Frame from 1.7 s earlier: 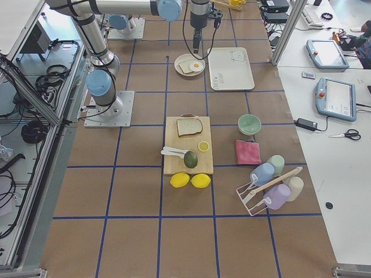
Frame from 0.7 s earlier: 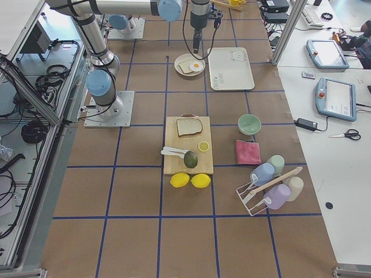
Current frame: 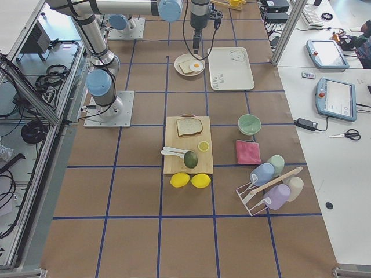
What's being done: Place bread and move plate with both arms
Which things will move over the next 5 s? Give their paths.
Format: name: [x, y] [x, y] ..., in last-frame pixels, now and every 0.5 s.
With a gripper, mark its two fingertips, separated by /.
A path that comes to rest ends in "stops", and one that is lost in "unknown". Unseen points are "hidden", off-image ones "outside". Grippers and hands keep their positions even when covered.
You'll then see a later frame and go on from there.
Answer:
robot's right gripper: [198, 41]/[196, 53] [198, 41]/[196, 53] [198, 40]/[196, 52] [197, 39]/[195, 52] [197, 42]/[195, 54] [199, 62]/[195, 72] [200, 87]/[195, 97] [200, 106]/[196, 113] [199, 115]/[194, 120] [198, 117]/[194, 122] [197, 118]/[195, 122]

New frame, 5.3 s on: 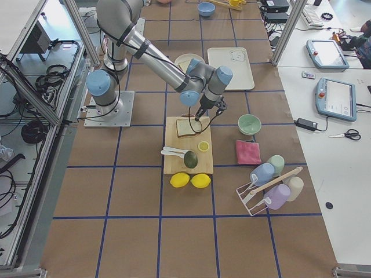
bread slice with brown crust: [190, 127] [190, 126] [194, 115] [198, 102] [199, 89] [195, 76] [191, 62] [189, 61] [191, 62] [194, 63] [194, 63]
robot's right gripper: [196, 120]/[196, 120] [198, 119]/[197, 119] [201, 114]/[201, 114] [206, 100]/[206, 100] [207, 76]/[207, 77] [202, 55]/[202, 55] [195, 49]/[195, 49] [193, 49]/[193, 49] [195, 51]/[195, 51] [198, 51]/[197, 52] [200, 47]/[197, 52]

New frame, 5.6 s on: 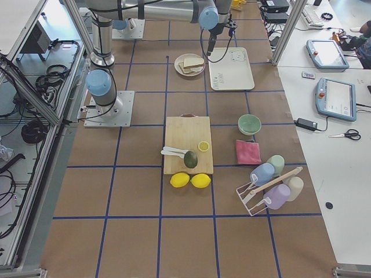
bread slice with brown crust: [194, 63] [194, 63] [194, 63] [194, 63] [194, 63] [195, 63] [197, 63] [199, 64] [210, 60] [220, 57] [231, 54]
round cream plate: [190, 65] [190, 65] [190, 65] [190, 65] [190, 65] [191, 65] [192, 66] [195, 66] [206, 63] [216, 60] [227, 57]
bread slice with fried egg: [190, 67] [190, 67] [190, 67] [190, 67] [190, 67] [191, 67] [193, 68] [195, 68] [206, 65] [216, 62] [226, 59]
robot's left gripper: outside [200, 8]/[203, 14] [192, 31]/[194, 39] [184, 42]/[187, 50] [183, 48]/[186, 55] [183, 52]/[185, 57] [184, 55]/[184, 56] [187, 54]/[188, 54] [192, 50]/[192, 51] [202, 44]/[202, 45] [217, 47]/[217, 47]
robot's right gripper: [210, 45]/[208, 55] [209, 47]/[209, 59] [206, 45]/[206, 57] [201, 42]/[201, 54] [201, 41]/[200, 53] [201, 41]/[200, 53] stops

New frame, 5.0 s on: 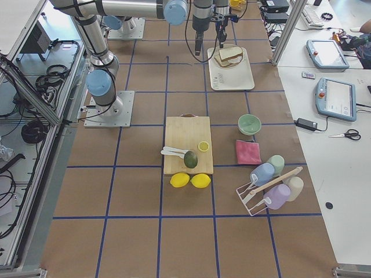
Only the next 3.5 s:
bread slice with brown crust: [231, 54] [232, 58] [233, 63] stops
round cream plate: [227, 57] [229, 62] [231, 67] stops
bread slice with fried egg: [226, 59] [228, 64] [230, 68] stops
robot's left gripper: [217, 47]/[218, 47] [224, 54]/[224, 55] [223, 57]/[224, 58] [224, 45]/[227, 48] [214, 9]/[214, 16] outside outside outside

